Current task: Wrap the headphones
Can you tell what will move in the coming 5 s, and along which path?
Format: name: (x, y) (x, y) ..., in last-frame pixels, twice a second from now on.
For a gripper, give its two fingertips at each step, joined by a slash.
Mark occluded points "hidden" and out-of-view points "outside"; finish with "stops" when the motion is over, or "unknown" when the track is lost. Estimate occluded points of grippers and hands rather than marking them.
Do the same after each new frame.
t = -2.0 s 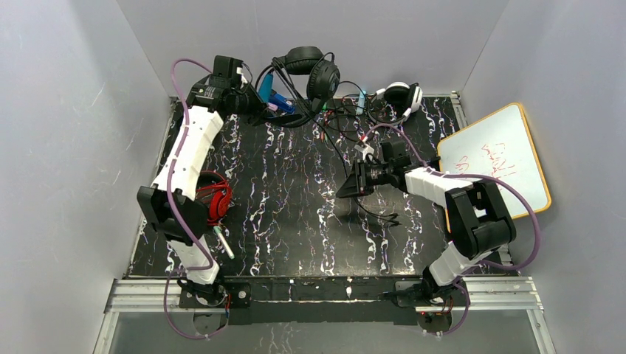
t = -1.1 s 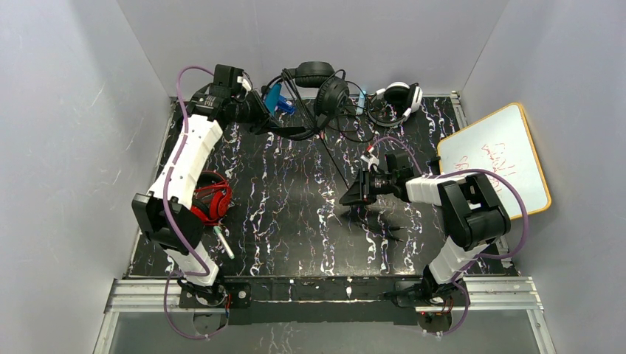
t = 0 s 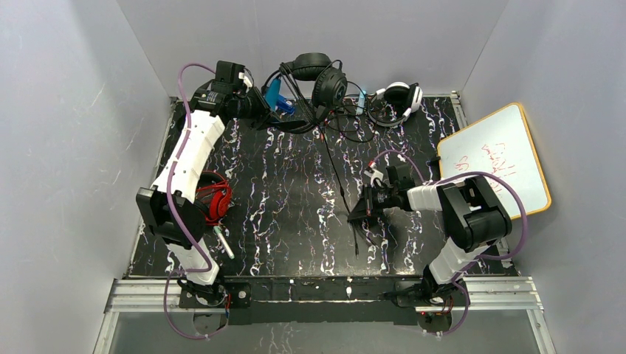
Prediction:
large black headphones with blue-lined headband: (304, 94) (317, 110) (333, 166) (324, 203) (321, 189) (328, 172) (336, 172) (334, 174) (325, 165) (324, 162) (314, 157)
robot's left gripper: (280, 121)/(281, 120) (292, 136)/(293, 135) (328, 185)/(329, 185) (292, 181)/(293, 182) (285, 165)/(286, 166) (292, 162)/(293, 162) (301, 172)/(302, 172) (302, 185)/(304, 185) (297, 179)/(298, 178) (296, 178)/(297, 177) (293, 176)/(294, 175)
robot's right gripper: (349, 217)/(349, 218) (357, 184)/(357, 185) (357, 146)/(357, 147) (359, 143)/(360, 143) (362, 141)/(362, 141) (365, 148)/(365, 148) (344, 170)/(344, 170) (337, 177)/(338, 177) (331, 193)/(333, 193) (332, 203)/(337, 203) (335, 203)/(345, 203)

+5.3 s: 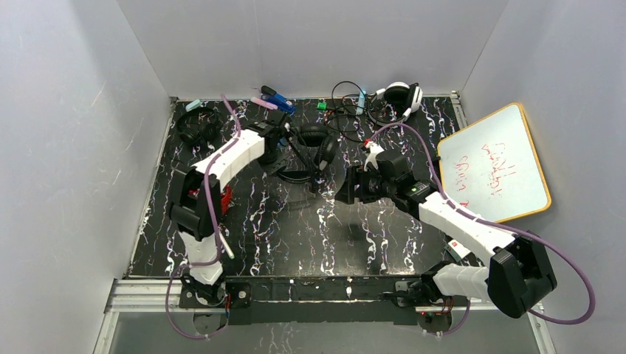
large black headphones with blue-lined headband: (306, 154) (289, 162) (273, 171) (262, 180) (262, 191) (262, 198) stops
small black headphones with thin cable: (199, 126) (199, 126) (199, 126) (199, 126) (199, 126) (199, 126) (199, 126) (199, 126) (212, 128) (259, 112) (338, 89)
robot's left gripper: (277, 174)/(278, 173) (242, 178)/(242, 177) (238, 186)/(239, 185) (241, 208)/(242, 207) (222, 199)/(243, 181) (195, 151)/(214, 131) (192, 131)/(215, 123) (194, 124)/(218, 124) (214, 133)/(219, 133) (272, 106)/(277, 107) (371, 70)/(374, 72)
robot's right gripper: (336, 196)/(353, 194) (336, 192)/(355, 190) (335, 191)/(355, 189) (333, 189)/(353, 187) (333, 189)/(352, 187) (334, 190)/(354, 187) (332, 191)/(350, 188) (327, 189)/(345, 186) (329, 185)/(346, 182) (346, 182)/(366, 180) (355, 179)/(377, 179)

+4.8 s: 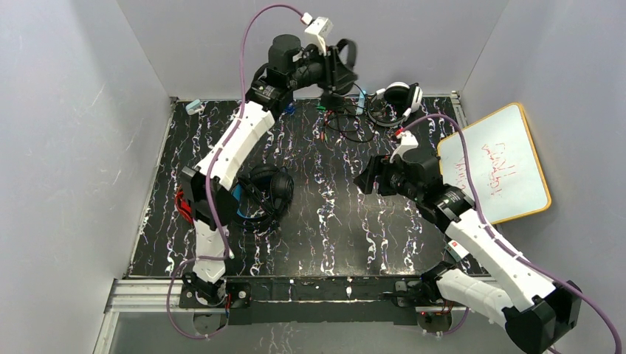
small black headphones with thin cable: (335, 76) (342, 117) (352, 179) (358, 206) (359, 206) (359, 206) (372, 182) (382, 162) (390, 146) stops
robot's left gripper: (351, 72)/(355, 73) (361, 114)/(364, 115) (355, 169)/(361, 170) (340, 172)/(362, 184) (312, 163)/(339, 175) (312, 165)/(337, 177) (308, 165)/(334, 177) (314, 142)/(341, 158) (336, 159)/(351, 178) (358, 167)/(363, 173) (366, 163)/(366, 163)
robot's right gripper: (355, 179)/(377, 179) (358, 180)/(378, 181) (365, 179)/(389, 184) (381, 170)/(403, 181) (379, 191)/(394, 199) (376, 204)/(390, 208) (399, 180)/(400, 181) (428, 130)/(430, 130) (422, 134)/(424, 134) (421, 133)/(423, 133) (427, 134)/(429, 134)

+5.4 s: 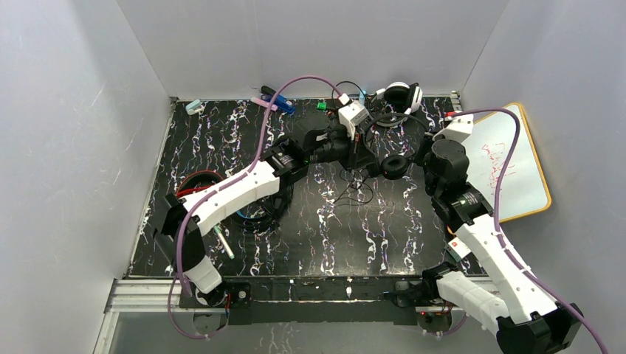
small black headphones with thin cable: (391, 147) (391, 150) (389, 149) (394, 140) (401, 130) (378, 156) (354, 183) (350, 184) (346, 184) (345, 179) (343, 174)
robot's left gripper: (379, 158)/(379, 158) (388, 163)/(388, 163) (370, 192)/(370, 192) (357, 219)/(357, 219) (347, 218)/(356, 230) (314, 165)/(339, 185) (322, 146)/(343, 161) (334, 155)/(340, 160) (335, 156)/(335, 156) (324, 164)/(324, 164) (317, 165)/(317, 165)
robot's right gripper: (424, 139)/(426, 140) (419, 142)/(421, 143) (421, 143)/(423, 144) (429, 131)/(431, 132) (439, 124)/(441, 125) (397, 148)/(399, 148) (374, 163)/(376, 163) (367, 168)/(369, 167) (365, 167)/(367, 166) (360, 160)/(385, 155) (369, 173)/(395, 171)

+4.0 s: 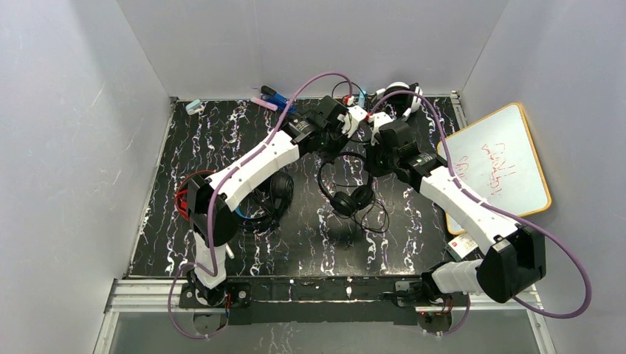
small black headphones with thin cable: (346, 184) (345, 179) (344, 175) (339, 152) (338, 118) (342, 103) (344, 101) (346, 101) (347, 108) (351, 106) (353, 109)
robot's left gripper: (335, 157)/(335, 157) (326, 162)/(326, 162) (317, 165)/(317, 165) (296, 148)/(296, 148) (305, 121)/(305, 121) (311, 109)/(311, 109) (315, 110)/(315, 110) (316, 110)/(317, 110) (318, 114)/(318, 114) (328, 119)/(328, 119) (330, 123)/(330, 123)
robot's right gripper: (365, 167)/(367, 166) (359, 161)/(384, 155) (368, 171)/(394, 170) (358, 193)/(378, 189) (345, 194)/(360, 186) (347, 180)/(358, 173) (342, 177)/(357, 166) (339, 169)/(348, 161) (341, 167)/(341, 167) (343, 166)/(343, 166) (357, 154)/(357, 154)

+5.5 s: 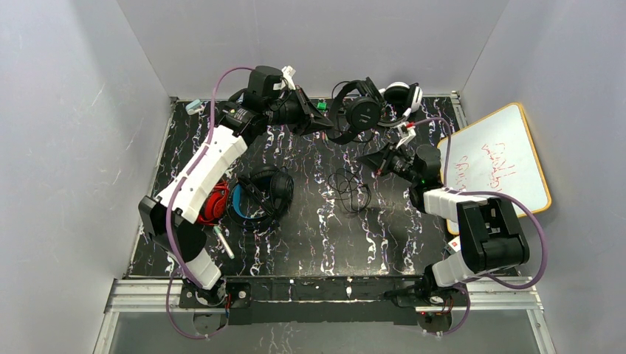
small black headphones with thin cable: (355, 111) (361, 106) (326, 95) (313, 109) (311, 144) (313, 160) (320, 173) (334, 168) (350, 150) (358, 131) (353, 115)
robot's left gripper: (332, 123)/(332, 123) (339, 120)/(339, 120) (304, 114)/(304, 114) (283, 119)/(283, 119) (283, 138)/(283, 138) (285, 146)/(285, 146) (302, 155)/(302, 155) (310, 150)/(310, 150) (323, 143)/(323, 143) (330, 129)/(330, 129) (323, 118)/(323, 118)
robot's right gripper: (358, 157)/(358, 157) (341, 168)/(341, 168) (323, 190)/(323, 190) (317, 195)/(317, 195) (321, 173)/(321, 173) (348, 158)/(348, 158) (358, 159)/(358, 159) (362, 171)/(364, 171) (354, 169)/(362, 167) (352, 167)/(360, 164) (349, 172)/(356, 169)

